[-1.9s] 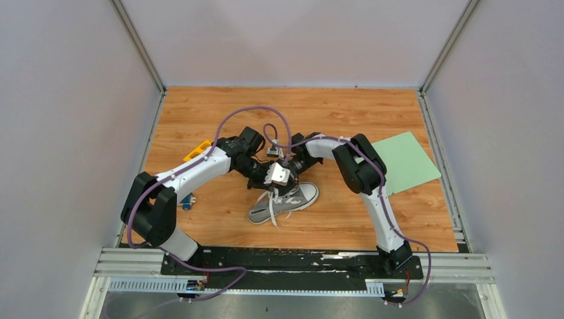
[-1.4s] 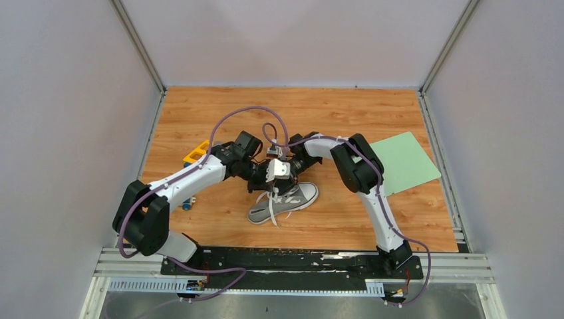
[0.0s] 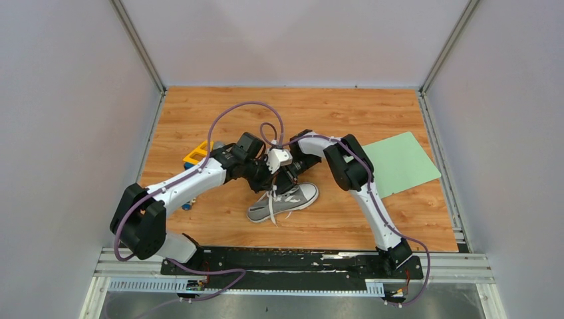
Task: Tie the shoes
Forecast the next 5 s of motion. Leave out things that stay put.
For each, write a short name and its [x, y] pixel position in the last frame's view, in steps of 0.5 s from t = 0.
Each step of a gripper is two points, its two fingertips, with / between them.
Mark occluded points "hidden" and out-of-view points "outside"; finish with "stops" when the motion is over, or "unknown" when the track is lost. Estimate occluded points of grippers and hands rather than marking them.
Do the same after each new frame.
robot's left gripper: [271, 189]/[271, 189] [271, 189]/[271, 189] [271, 188]/[271, 188] [268, 185]/[271, 189] [264, 187]/[269, 196] [259, 183]/[265, 191] [256, 191]/[262, 198] [263, 194]/[266, 198] stops
robot's right gripper: [272, 196]/[272, 197] [272, 196]/[271, 197] [272, 196]/[271, 197] [275, 194]/[275, 194] [275, 194]/[275, 194] [276, 191]/[276, 191] [276, 183]/[276, 183] [278, 181]/[278, 181] [277, 179]/[277, 182] [285, 171]/[284, 180] [301, 112]/[306, 116]

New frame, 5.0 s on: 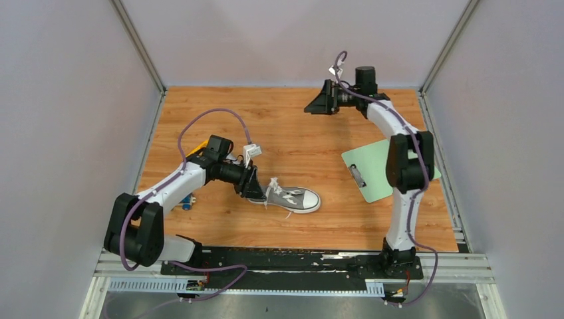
robot's left gripper: [263, 193]/[266, 198] [254, 173]/[259, 178] [265, 181]/[270, 186] [267, 186]/[271, 191] [270, 183]/[273, 186] [272, 185]/[272, 185] [271, 185]/[271, 185] stops
robot's right gripper: [304, 111]/[310, 113] [328, 141]/[339, 143] [313, 133]/[329, 126] [310, 130]/[319, 125] [294, 164]/[298, 159] [280, 180]/[281, 174] [278, 182]/[278, 175] [276, 183]/[275, 177] [273, 179]/[273, 178] [288, 168]/[288, 167] [296, 184]/[297, 182]

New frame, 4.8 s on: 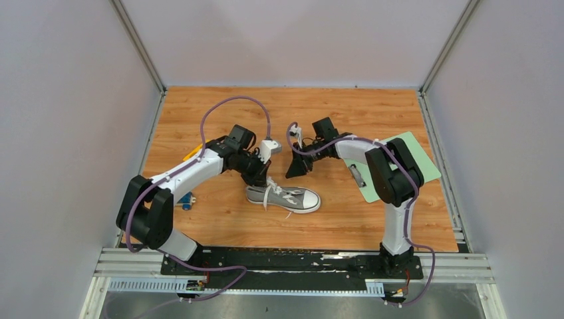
robot's left gripper: [267, 186]/[267, 186] [270, 190]/[270, 190] [268, 189]/[268, 189] [282, 185]/[282, 185] [289, 181]/[289, 181] [291, 181]/[291, 181] [291, 181]/[291, 181] [288, 181]/[288, 181] [284, 183]/[284, 183] [286, 186]/[286, 186] [289, 185]/[289, 185]
robot's right gripper: [287, 176]/[287, 174] [293, 196]/[295, 194] [290, 209]/[292, 207] [310, 178]/[311, 177] [300, 187]/[302, 185] [297, 184]/[299, 181] [296, 182]/[298, 181] [301, 183]/[301, 183] [306, 190]/[307, 189] [304, 191]/[306, 189] [298, 185]/[300, 184]

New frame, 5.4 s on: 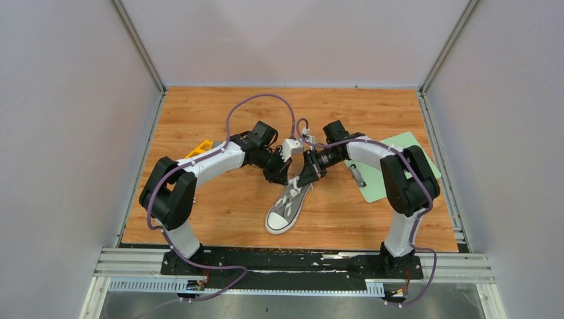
gray sneaker with white laces: [287, 203] [293, 199] [299, 197] stops
robot's left gripper: [288, 185]/[288, 185] [284, 182]/[284, 182] [275, 184]/[275, 184] [272, 191]/[274, 196] [272, 212]/[274, 216] [281, 193]/[283, 198] [265, 146]/[268, 162] [279, 165]/[282, 176] [309, 182]/[308, 191] [305, 199]/[305, 202] [292, 178]/[292, 178]
robot's right gripper: [298, 185]/[298, 185] [308, 186]/[308, 186] [316, 187]/[316, 186] [333, 167]/[337, 165] [322, 197]/[325, 196] [321, 199]/[324, 197] [345, 154]/[365, 134] [328, 182]/[336, 173] [341, 158]/[350, 153] [348, 158]/[356, 155] [345, 163]/[354, 156]

